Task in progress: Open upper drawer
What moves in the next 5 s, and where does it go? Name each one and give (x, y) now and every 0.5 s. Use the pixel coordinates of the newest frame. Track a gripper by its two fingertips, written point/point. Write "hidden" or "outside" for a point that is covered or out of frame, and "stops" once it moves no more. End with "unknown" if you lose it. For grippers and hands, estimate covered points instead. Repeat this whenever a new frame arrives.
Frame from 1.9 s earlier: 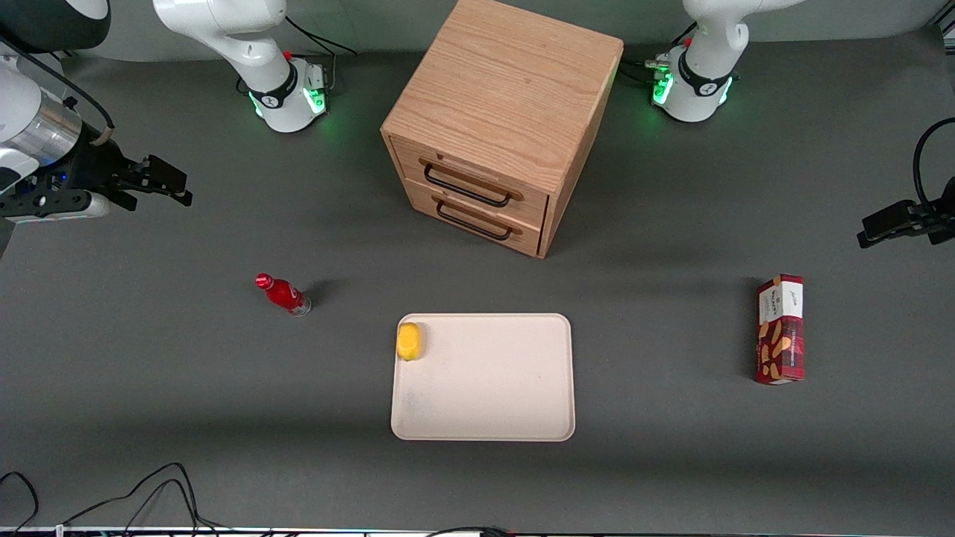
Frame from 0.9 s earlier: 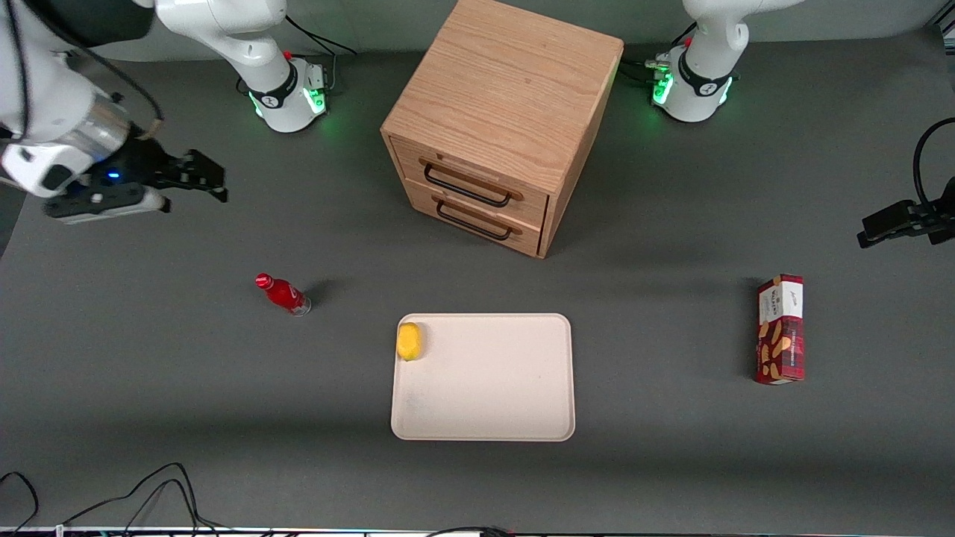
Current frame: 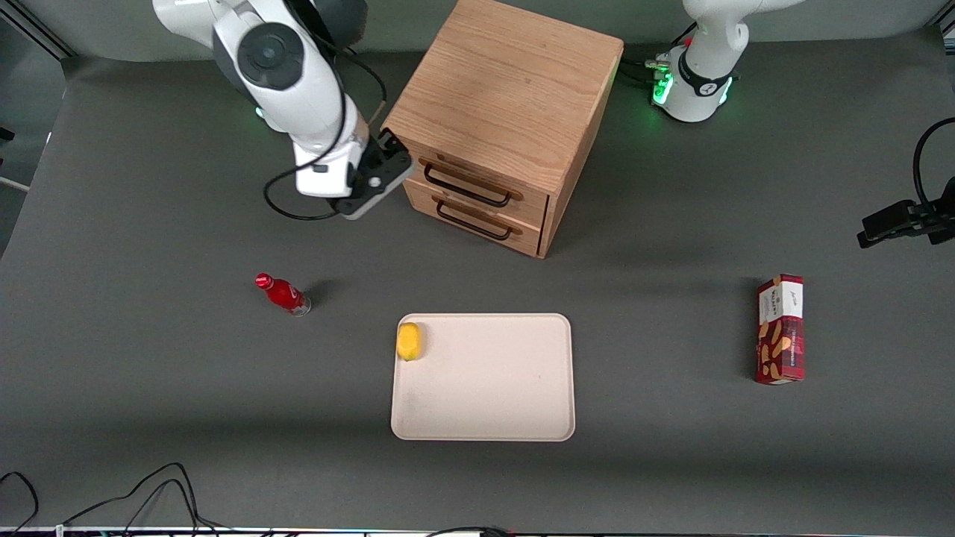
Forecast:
wooden upper drawer with black handle: (494, 136) (494, 136) (494, 136) (494, 136) (494, 136) (494, 136) (494, 136) (494, 136) (489, 145) (484, 156) (478, 167)
gripper: (358, 203)/(396, 171) (412, 205)/(441, 166) (422, 217)/(449, 177) (439, 222)/(464, 180) (441, 224)/(466, 183) (443, 230)/(467, 190) (446, 234)/(469, 195) (446, 237)/(469, 197) (438, 247)/(462, 208) (434, 258)/(460, 219) (428, 270)/(454, 231)

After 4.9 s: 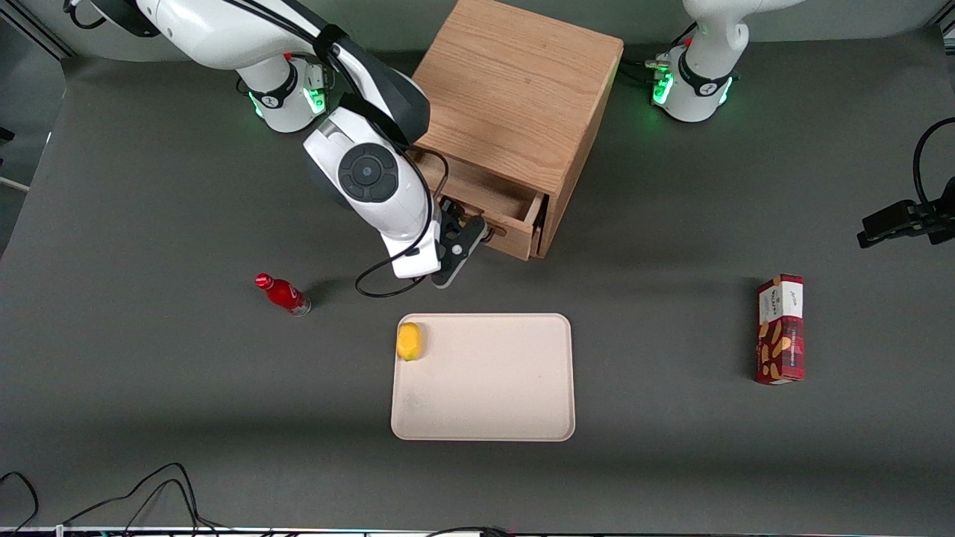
wooden upper drawer with black handle: (479, 166) (473, 176) (469, 185) (464, 195) (461, 201) (458, 206) (454, 214) (450, 222) (446, 230) stops
gripper: (428, 268)/(455, 230) (420, 280)/(448, 243) (414, 287)/(444, 250) (405, 300)/(436, 264) (398, 305)/(430, 270) (393, 309)/(426, 273) (388, 315)/(421, 280) (382, 324)/(416, 289) (379, 332)/(413, 298) stops

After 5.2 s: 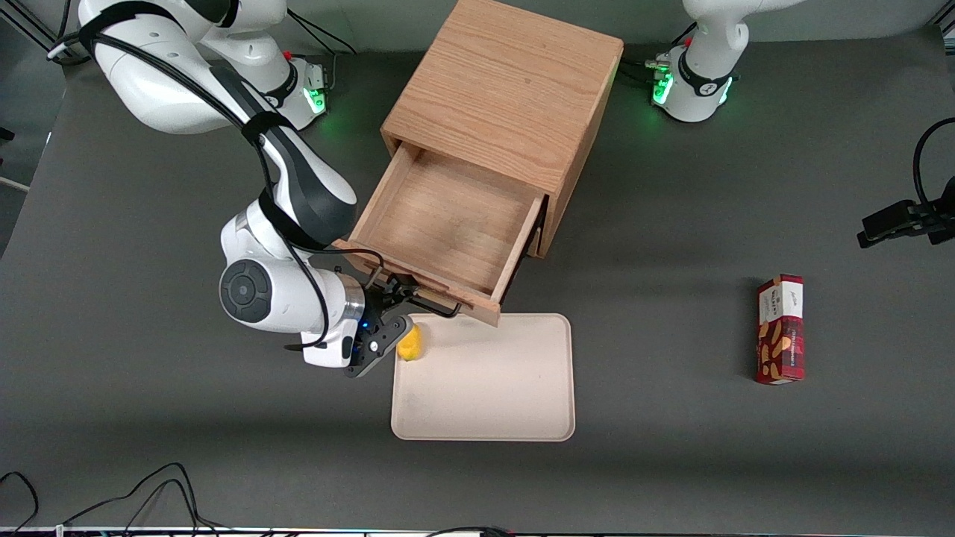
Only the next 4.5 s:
gripper: (383, 329)/(416, 297) (384, 326)/(416, 294) (382, 326)/(414, 295) (374, 326)/(407, 295) (365, 323)/(399, 290) (324, 293)/(361, 257) (237, 254)/(285, 227) (149, 229)/(201, 220) (127, 215)/(178, 216) (142, 216)/(193, 213)

